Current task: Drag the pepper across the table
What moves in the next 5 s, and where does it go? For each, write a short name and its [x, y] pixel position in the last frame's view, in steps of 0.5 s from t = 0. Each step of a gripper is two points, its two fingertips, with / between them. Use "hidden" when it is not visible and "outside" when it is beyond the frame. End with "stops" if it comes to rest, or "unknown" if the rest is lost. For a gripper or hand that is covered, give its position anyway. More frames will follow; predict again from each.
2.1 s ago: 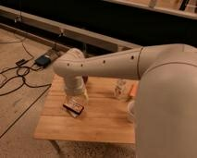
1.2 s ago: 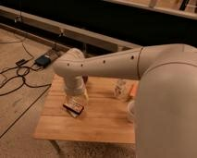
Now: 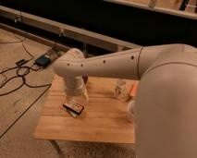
white plastic bottle: [120, 87] [120, 87] [120, 87] [120, 87] [120, 87] [121, 87] [123, 88] [125, 88] [126, 89] stops
robot's right gripper: [69, 104]/[88, 102] [70, 103]/[89, 102] [85, 98]/[102, 96] [101, 93]/[117, 92] [107, 93]/[123, 93] [112, 95]/[127, 96] [116, 98]/[131, 100] [119, 99]/[134, 101] [118, 99]/[133, 100] [119, 100]/[134, 101] [121, 100]/[136, 102]

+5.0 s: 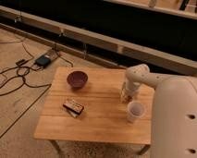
orange pepper: [133, 91] [133, 92] [132, 92] [131, 93] [128, 94] [119, 97] [110, 104] [103, 118] [98, 134] [97, 149] hidden
white plastic bottle: [127, 89] [127, 86] [127, 85] [125, 77] [123, 64] [112, 67] [105, 69] stops
robot's right gripper: [121, 100]/[136, 102] [123, 100]/[136, 102] [127, 100]/[133, 101] [129, 101]/[130, 101] [124, 101]/[125, 101] [116, 103]/[117, 103] [108, 110]/[109, 110] [102, 122]/[103, 122] [97, 140]/[98, 140] [98, 155]/[100, 155] outside

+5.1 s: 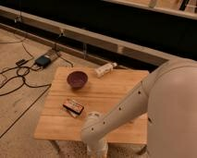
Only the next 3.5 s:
robot's right gripper: outside outside outside outside outside outside outside/[112, 156] outside/[113, 156]

